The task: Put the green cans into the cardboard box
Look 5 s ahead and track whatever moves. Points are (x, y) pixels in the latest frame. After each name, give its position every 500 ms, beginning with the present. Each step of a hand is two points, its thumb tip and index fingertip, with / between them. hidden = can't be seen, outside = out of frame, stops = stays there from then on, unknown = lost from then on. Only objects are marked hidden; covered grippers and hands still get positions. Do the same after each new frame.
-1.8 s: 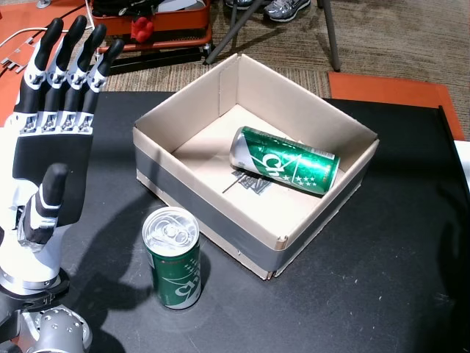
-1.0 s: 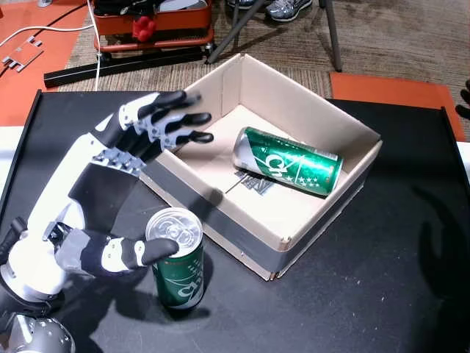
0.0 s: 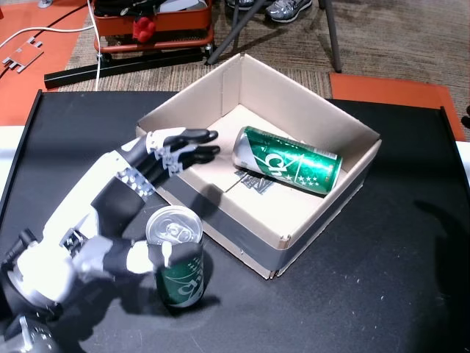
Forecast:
green soda can: (177, 257) (177, 258) (177, 258) (177, 259) (179, 260) (180, 261) (179, 260) (180, 256) (177, 252) (176, 249) (177, 245)
left robot hand: (201, 248)/(208, 133) (205, 245)/(216, 142) (210, 241)/(224, 151) (215, 238)/(232, 160) (218, 262)/(236, 184) (219, 280)/(238, 205) (212, 273)/(228, 204) (208, 253)/(214, 185) (203, 249)/(208, 182) (203, 247)/(210, 197) (208, 241)/(202, 163)

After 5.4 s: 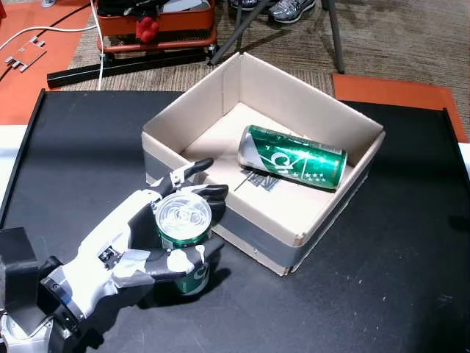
green soda can: (185, 244) (186, 242) (186, 239) (186, 242) (187, 249) (184, 246) (173, 247) (175, 244) (188, 240) (207, 253) (210, 249)
left robot hand: (222, 242)/(212, 161) (222, 235)/(219, 166) (221, 231)/(225, 180) (222, 236)/(229, 194) (222, 245)/(231, 199) (219, 242)/(214, 204) (211, 232)/(203, 215) (214, 232)/(207, 215) (225, 244)/(227, 217) (226, 285)/(243, 228) (217, 280)/(252, 229)

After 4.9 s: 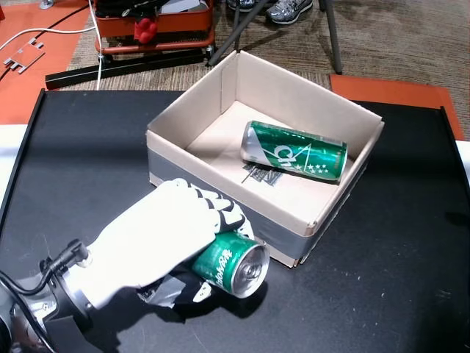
green soda can: (210, 256) (210, 224) (212, 208) (217, 185) (222, 152) (227, 118) (235, 96) (253, 117) (257, 140) (252, 147) (249, 148)
green soda can: (294, 151) (294, 150) (294, 151) (297, 150) (296, 150) (295, 150) (295, 150) (295, 149) (294, 149) (293, 158) (297, 164)
left robot hand: (218, 288)/(252, 237) (215, 254)/(255, 204) (217, 234)/(257, 188) (220, 212)/(259, 165) (224, 179)/(262, 132) (229, 147)/(265, 99) (235, 125)/(271, 76) (249, 145)/(288, 97) (255, 166)/(294, 120) (251, 173)/(287, 128) (246, 173)/(278, 122)

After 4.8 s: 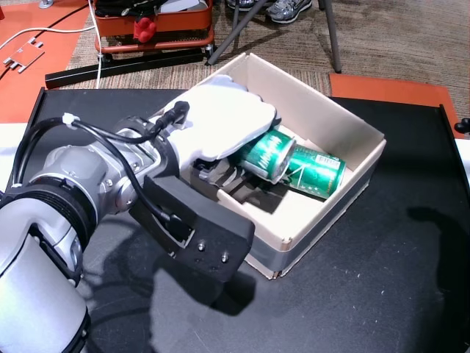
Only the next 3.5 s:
green soda can: (244, 144) (257, 154) (269, 165) stops
green soda can: (293, 163) (303, 164) (313, 157) stops
left robot hand: (245, 171)/(276, 125) (246, 176)/(281, 116) (246, 179)/(287, 100) (259, 128)/(281, 57) (272, 76)/(275, 13) (180, 84)/(194, 27) (21, 121)/(73, 26) (19, 110)/(56, 25)

